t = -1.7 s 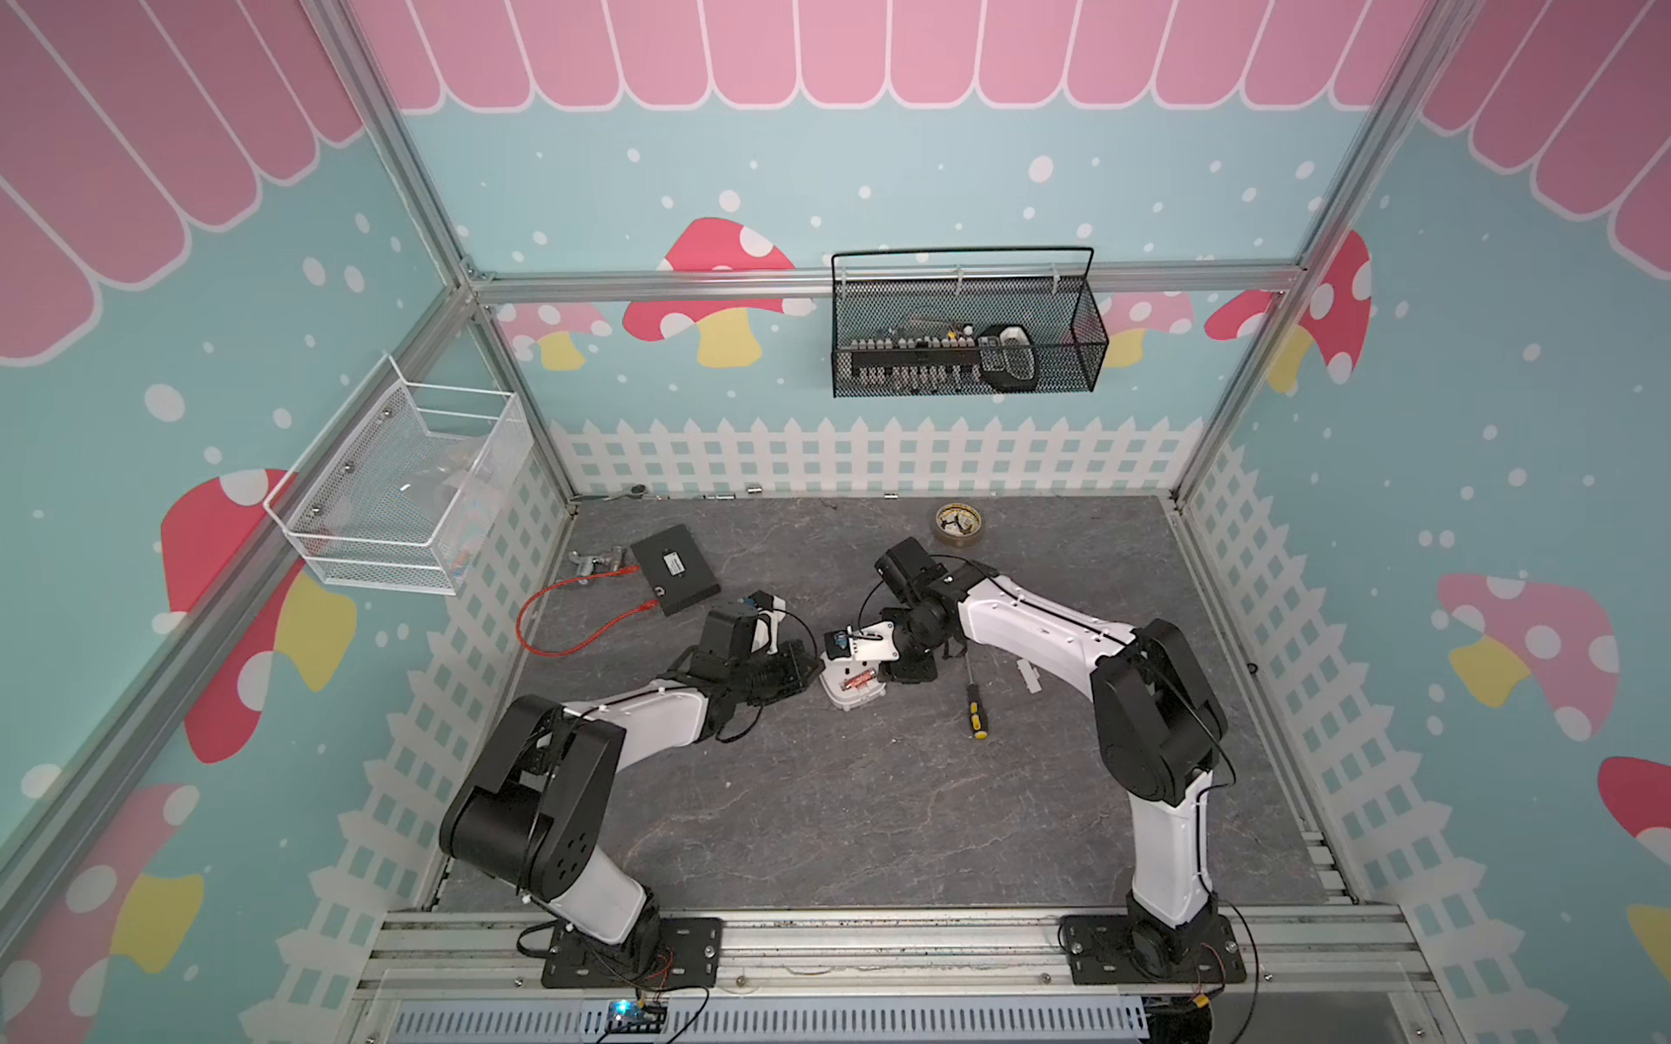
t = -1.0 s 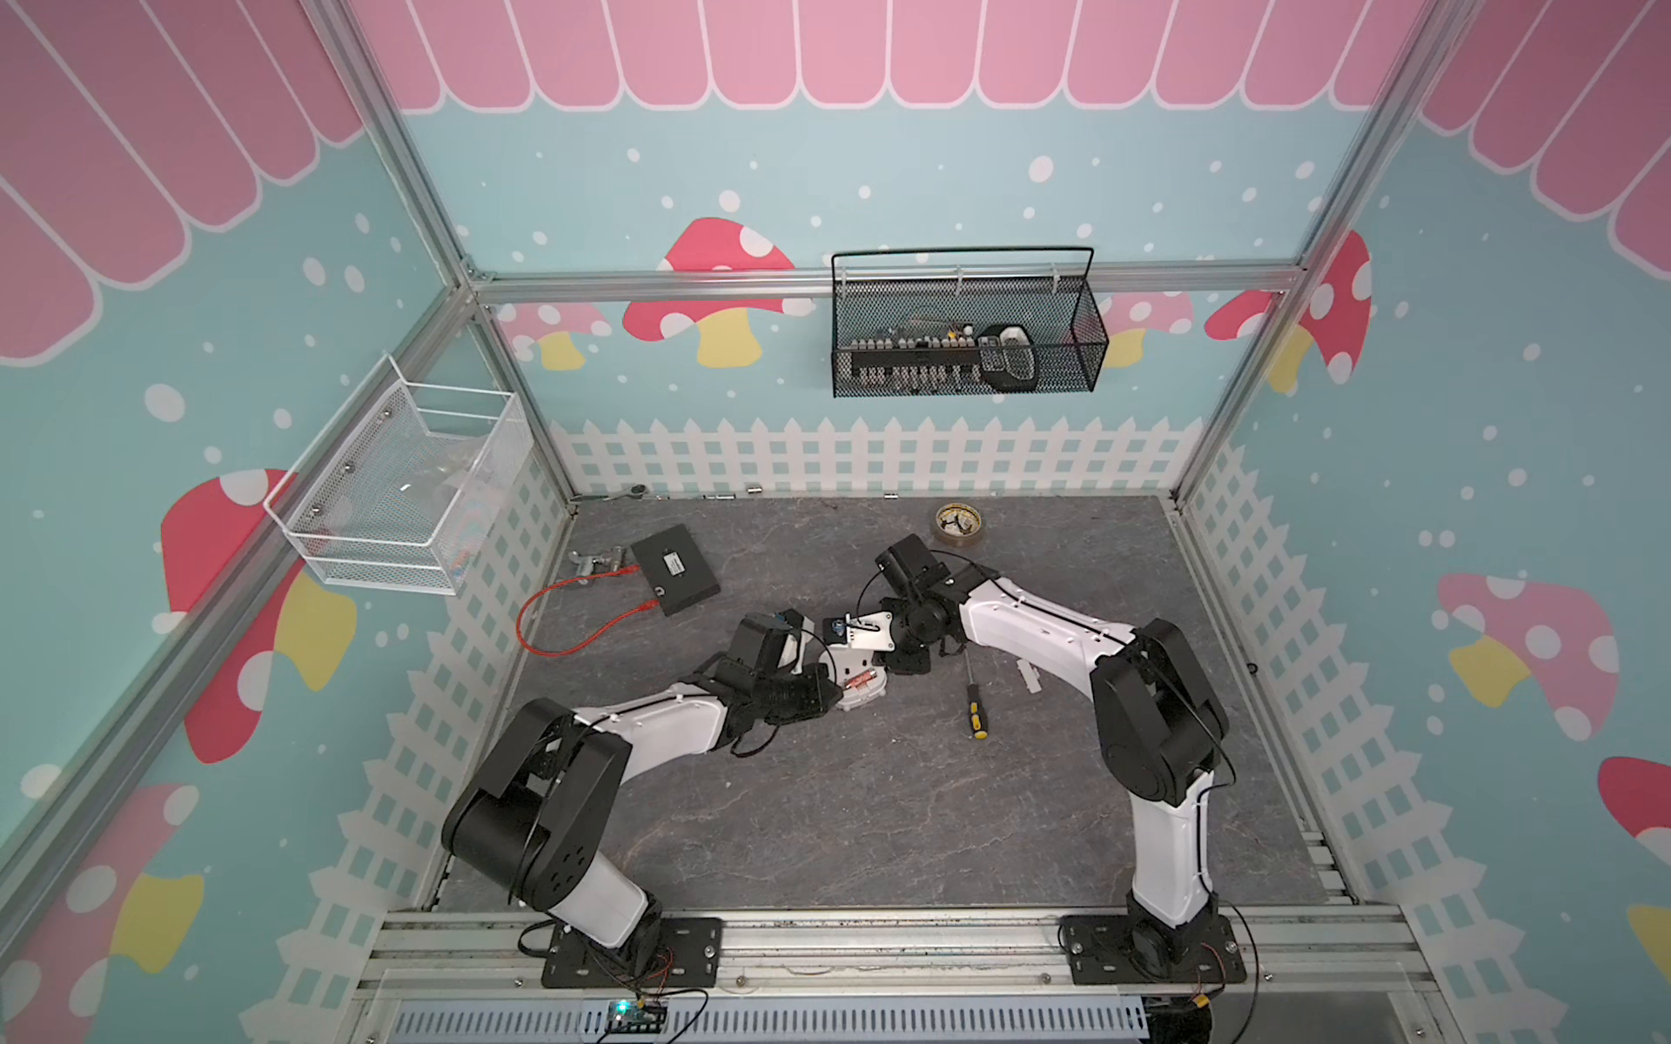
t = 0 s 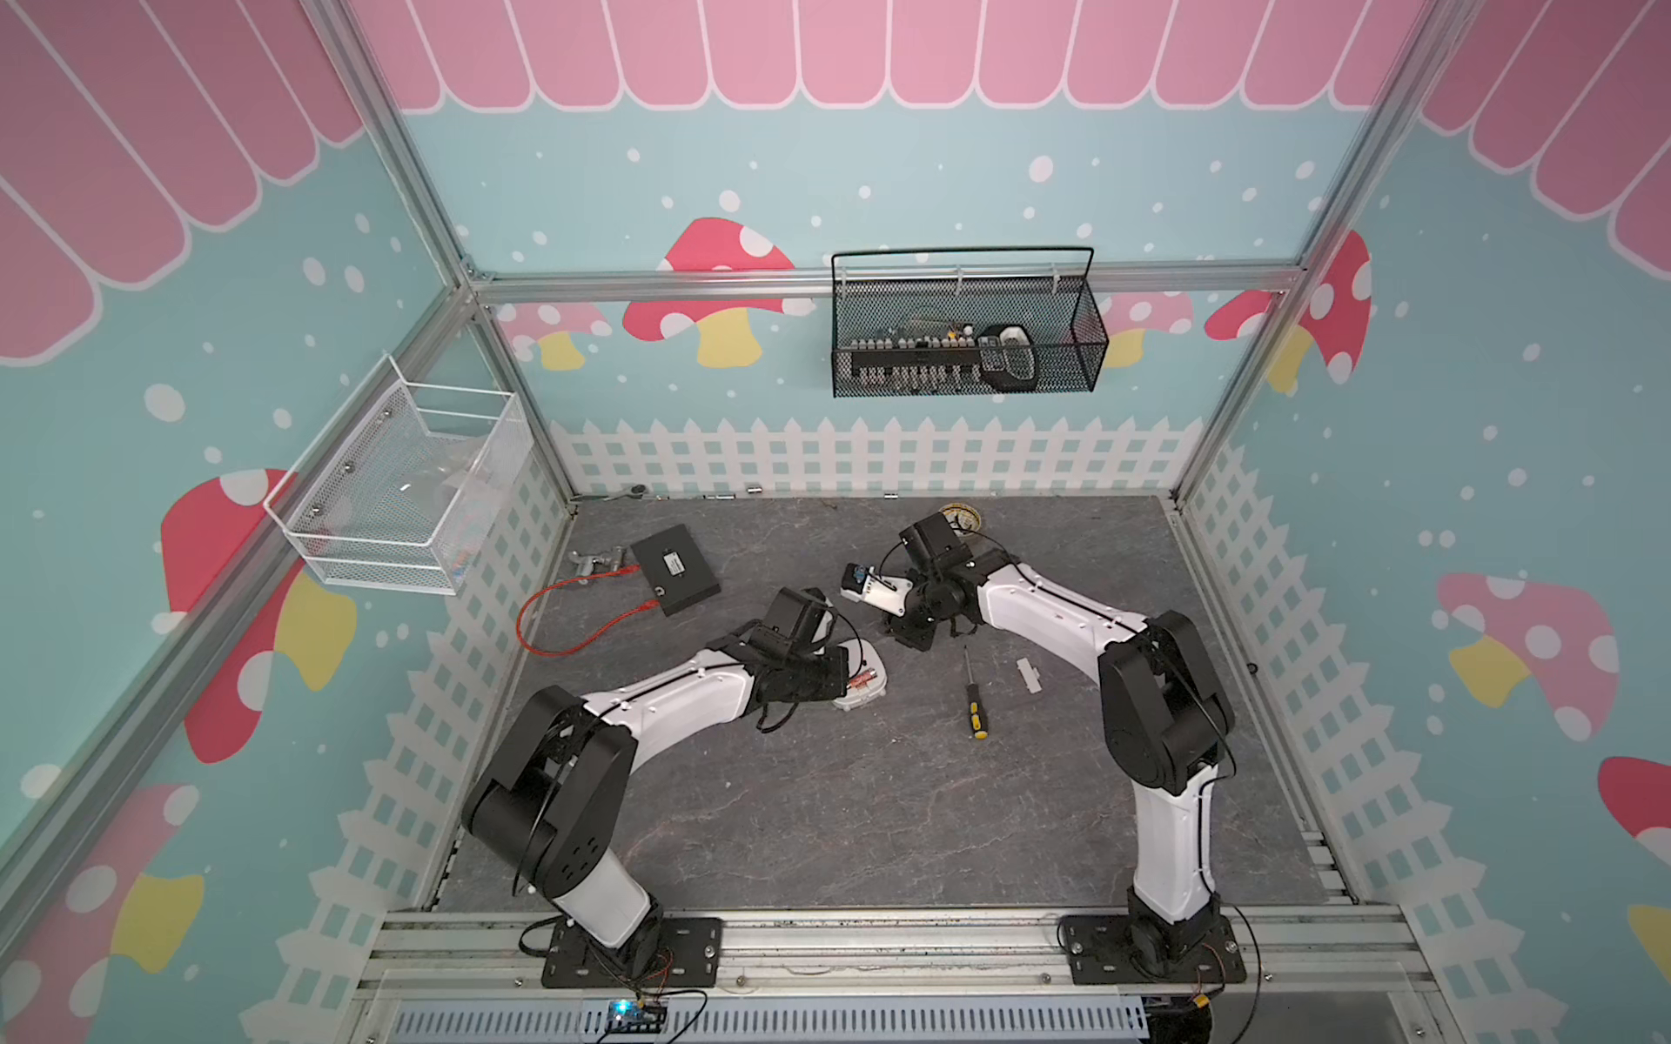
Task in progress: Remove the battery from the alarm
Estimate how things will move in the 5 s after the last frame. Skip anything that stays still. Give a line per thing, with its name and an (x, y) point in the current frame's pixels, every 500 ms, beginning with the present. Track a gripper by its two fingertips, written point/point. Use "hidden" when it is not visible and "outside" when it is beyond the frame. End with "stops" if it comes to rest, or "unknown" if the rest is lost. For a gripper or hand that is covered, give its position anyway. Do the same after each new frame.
robot's right gripper: (883, 631)/(887, 617) (881, 636)/(885, 622) (886, 636)/(890, 622) (888, 645)/(893, 633) (893, 650)/(898, 640) (871, 671)/(880, 664) (880, 669)/(893, 665) (886, 674)/(899, 671) (882, 677)/(895, 675) (878, 671)/(891, 670) (874, 664)/(885, 664)

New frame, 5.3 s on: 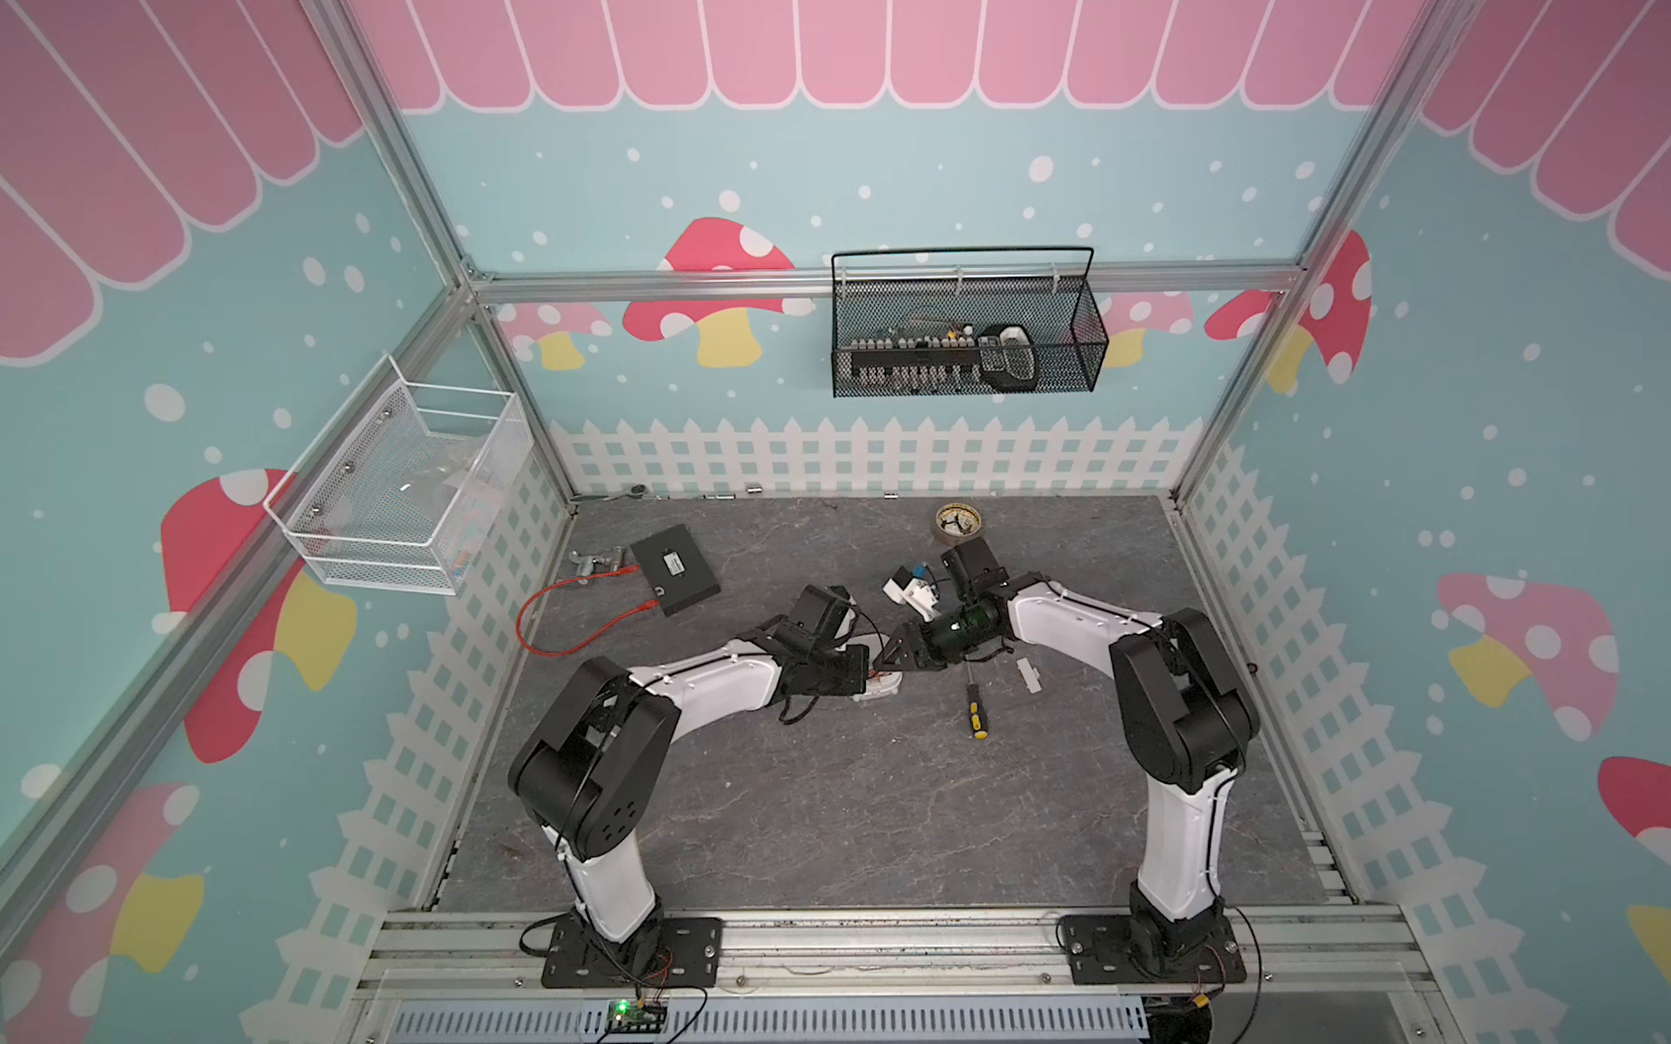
robot's right gripper: (876, 666)/(886, 666) (888, 664)/(900, 664) (887, 665)/(900, 666) (884, 665)/(896, 665) (895, 650)/(909, 650) (909, 631)/(923, 612) (912, 673)/(913, 645) (902, 693)/(900, 670) (892, 682)/(889, 658) (890, 681)/(886, 659) (912, 673)/(910, 651)

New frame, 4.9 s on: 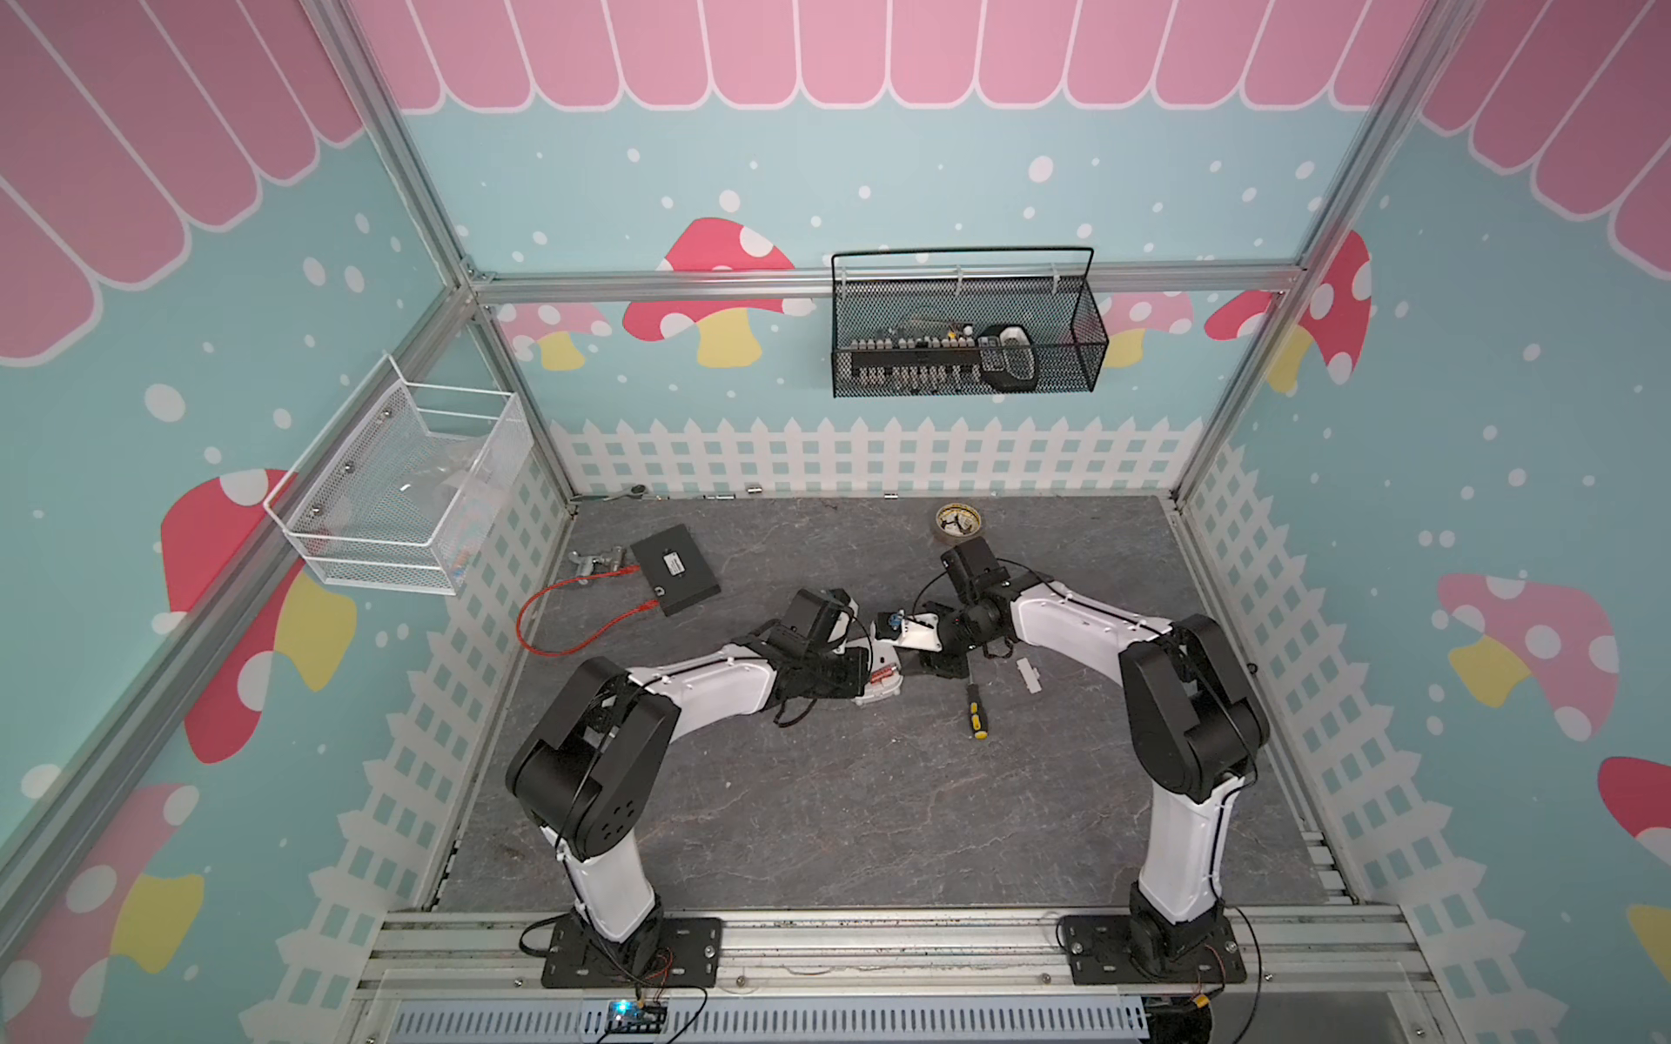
red battery: (880, 676) (880, 676) (880, 676) (877, 676) (877, 676) (877, 676) (887, 659) (905, 643) (949, 635) (972, 649) (964, 658)
robot's left gripper: (867, 678)/(868, 678) (866, 678)/(868, 678) (866, 679)/(868, 679) (866, 680)/(868, 680) (866, 680)/(867, 680) (866, 680)/(867, 680) (866, 680)/(867, 680) (865, 681)/(866, 681) (862, 666)/(881, 666) (839, 622)/(860, 622) (830, 628)/(851, 627)
robot's right gripper: (903, 673)/(901, 651) (903, 664)/(901, 641) (899, 674)/(897, 653) (896, 682)/(893, 662) (892, 681)/(890, 665) (891, 676)/(889, 666) (897, 670)/(896, 661) (919, 647)/(920, 638) (959, 629)/(964, 623) (985, 650)/(992, 648) (980, 653)/(987, 652)

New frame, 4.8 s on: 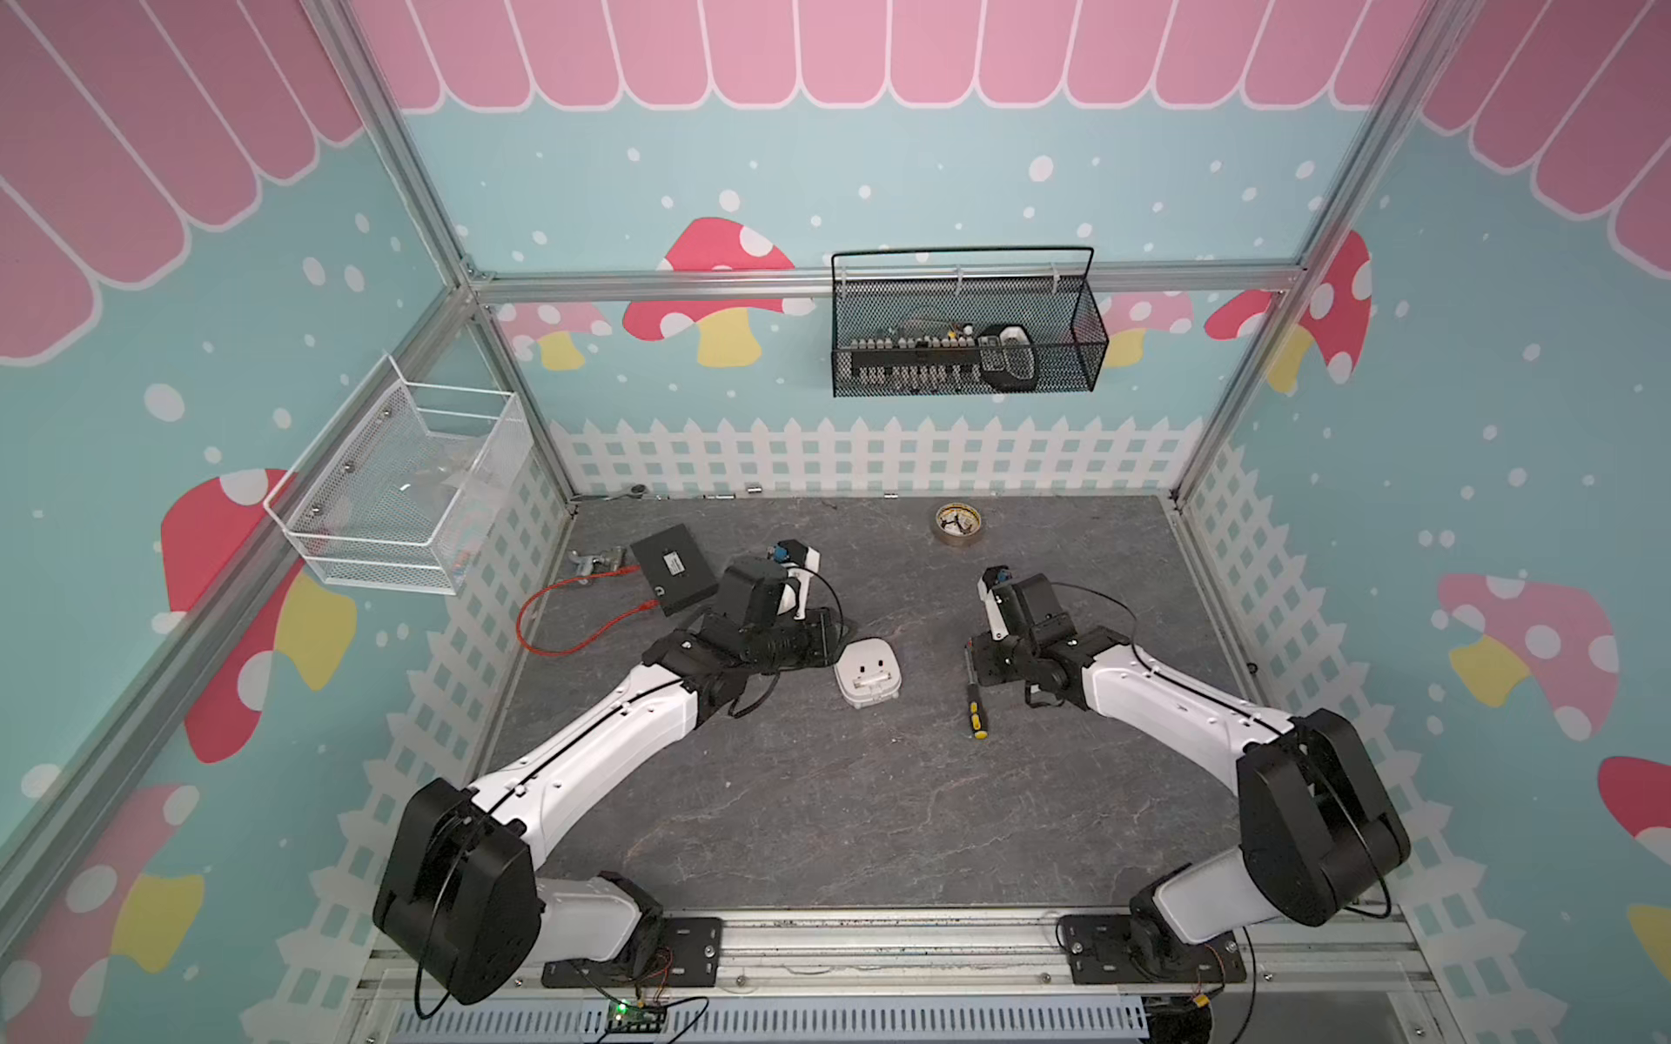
red battery: (974, 655) (949, 662) (935, 666) hidden hidden hidden hidden hidden hidden hidden hidden
robot's left gripper: (833, 628)/(854, 628) (824, 631)/(846, 629) (822, 632)/(843, 632) (820, 634)/(841, 633) (819, 634)/(840, 633) (834, 641)/(835, 641) (840, 588)/(841, 588) (851, 623)/(852, 623) (851, 652)/(852, 651) (852, 691)/(854, 690) (837, 637)/(840, 637)
robot's right gripper: (982, 652)/(989, 650) (957, 654)/(964, 652) (934, 667)/(941, 665) (930, 684)/(940, 682) (920, 690)/(946, 683) (910, 699)/(911, 699) (879, 726)/(880, 726) (874, 716)/(875, 716) (889, 712)/(890, 712) (891, 694)/(891, 694) (911, 672)/(912, 671)

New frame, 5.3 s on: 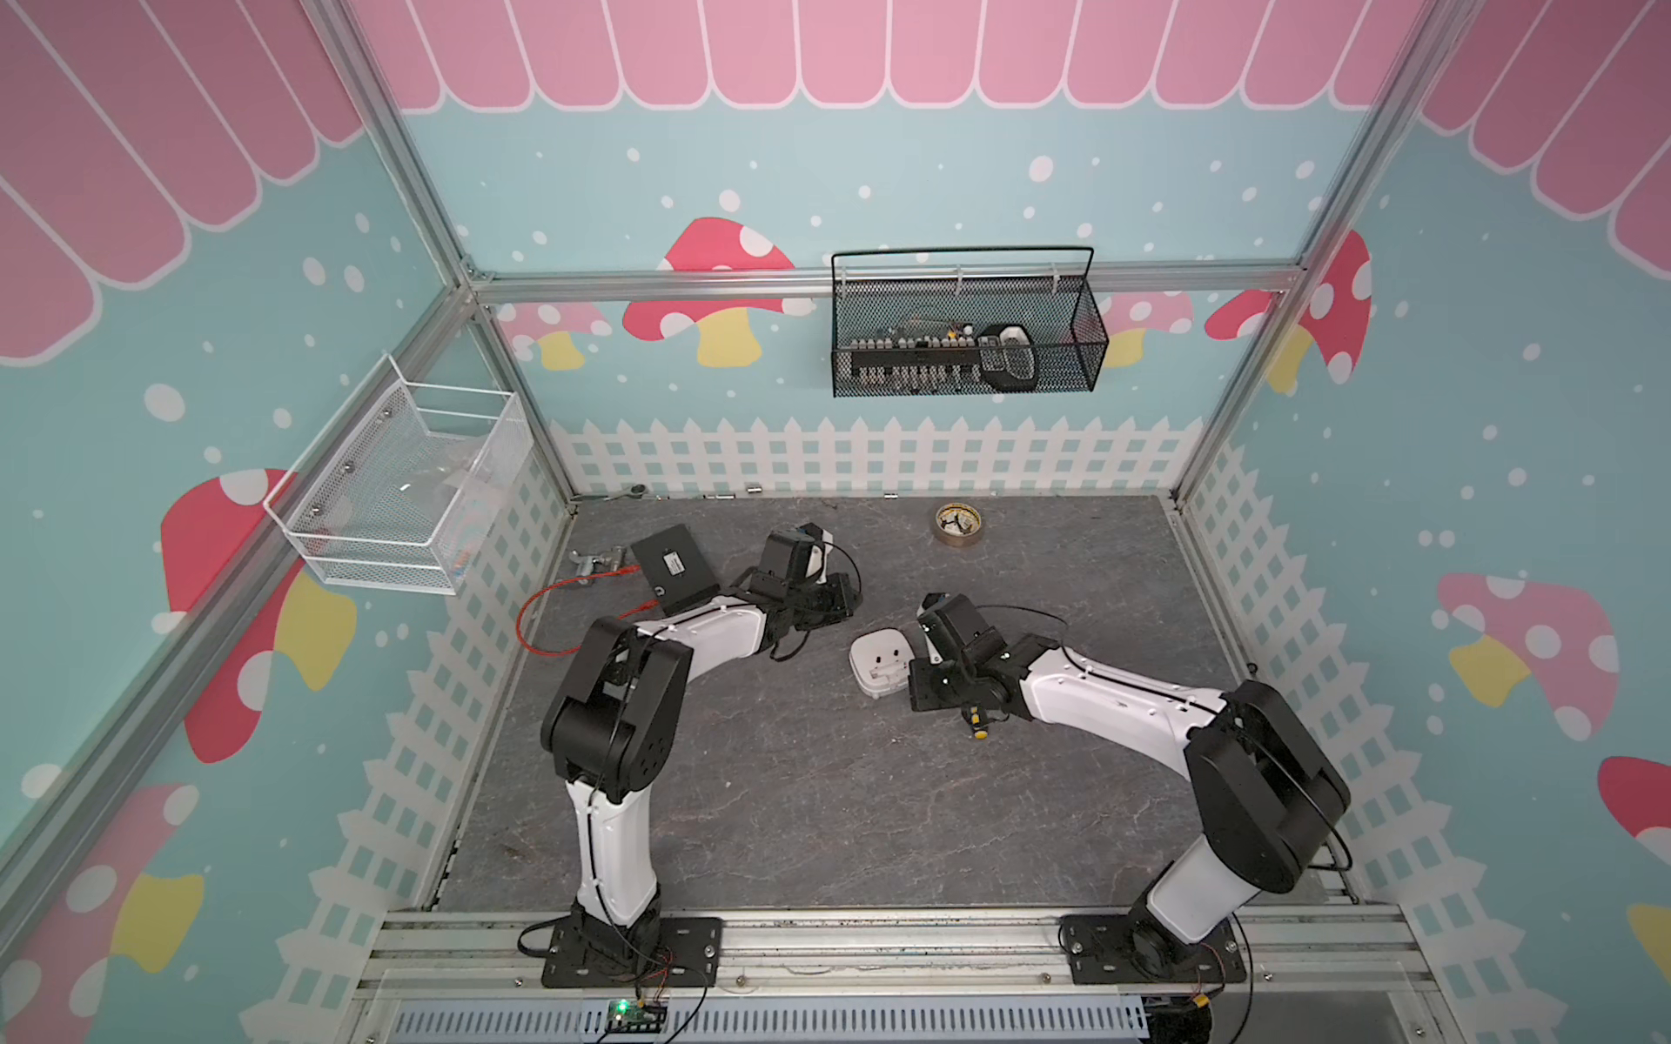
robot's left gripper: (857, 599)/(861, 598) (863, 618)/(867, 617) (861, 629)/(863, 628) (845, 652)/(847, 651) (834, 674)/(851, 670) (795, 625)/(816, 620) stops
robot's right gripper: (919, 686)/(920, 686) (908, 685)/(909, 685) (906, 678)/(907, 678) (906, 671)/(907, 671) (918, 659)/(919, 659) (1038, 648)/(1043, 648) (1045, 668)/(1049, 667) (1035, 673)/(1045, 670) (1034, 673)/(1041, 670) stops

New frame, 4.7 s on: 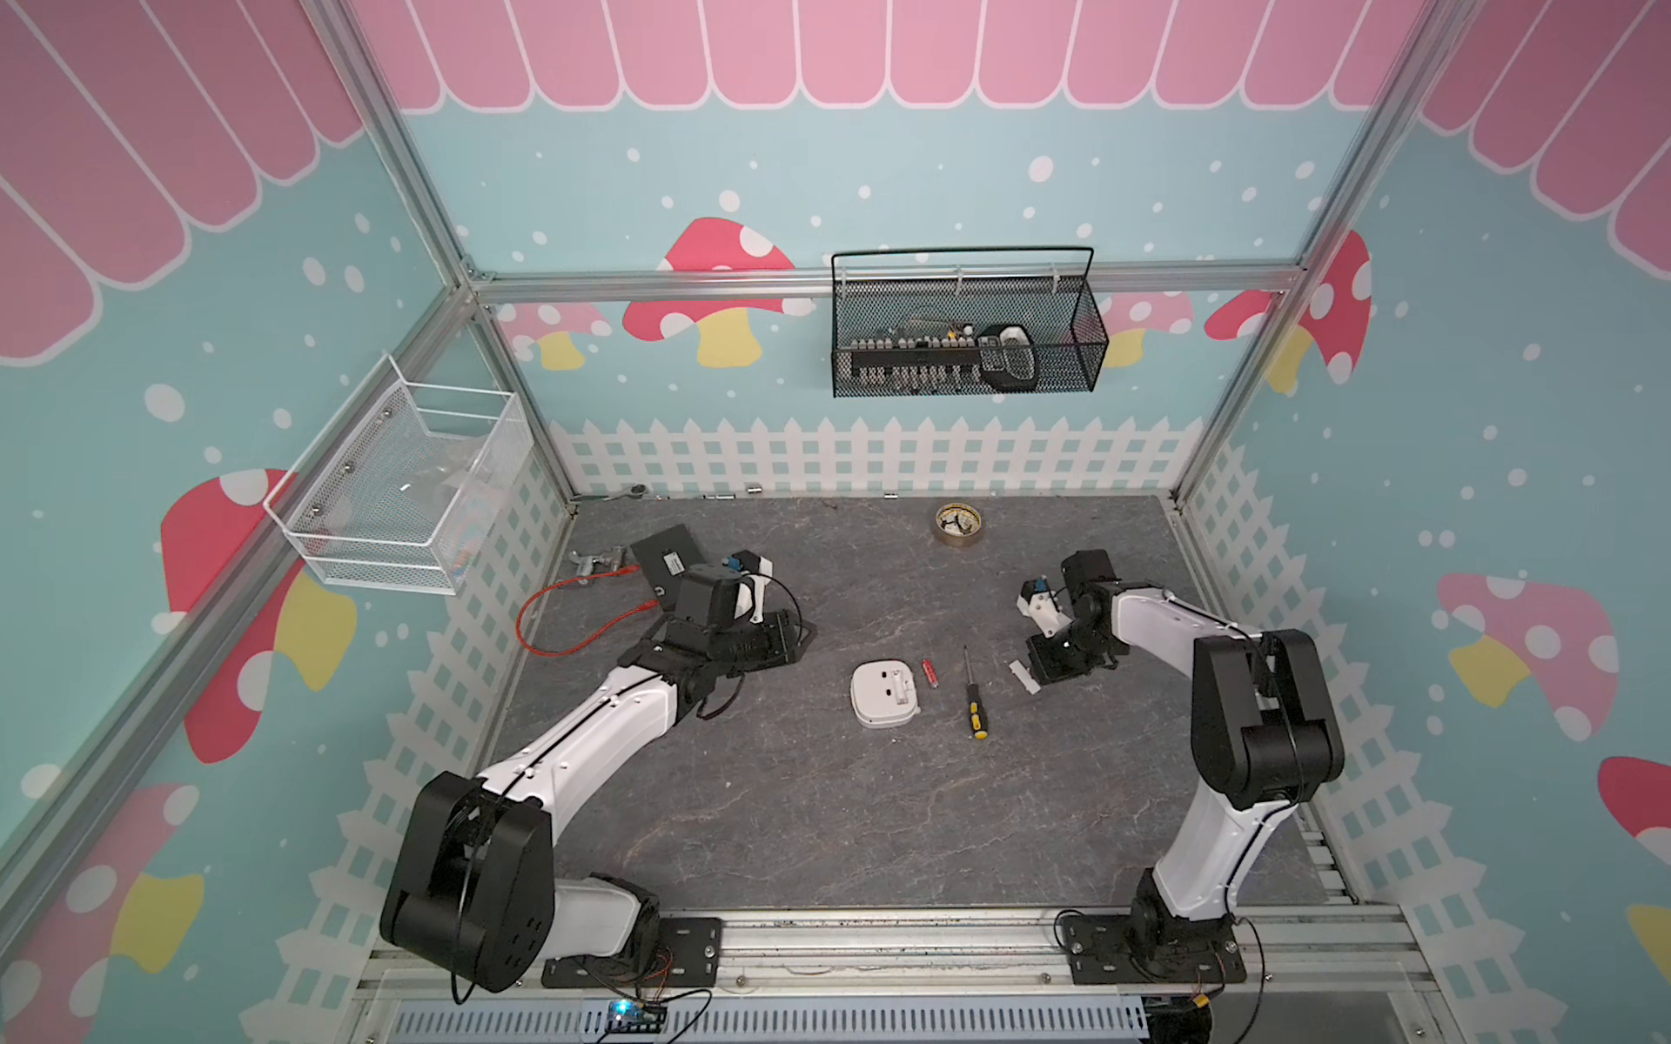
white battery cover: (1023, 676) (1027, 673) (1030, 669) (1031, 668) (1031, 668) (1031, 668) (1031, 668) (1027, 670) (1011, 659) (990, 639) (964, 628)
robot's right gripper: (1034, 675)/(1036, 674) (1022, 637)/(1023, 637) (1027, 627)/(1035, 626) (1036, 655)/(1048, 654) (1037, 665)/(1048, 663) (1034, 667)/(1044, 666) (1034, 668)/(1041, 667) (1034, 667)/(1037, 667) (1031, 669)/(1032, 669) (1009, 640)/(1010, 640) (972, 627)/(972, 627)

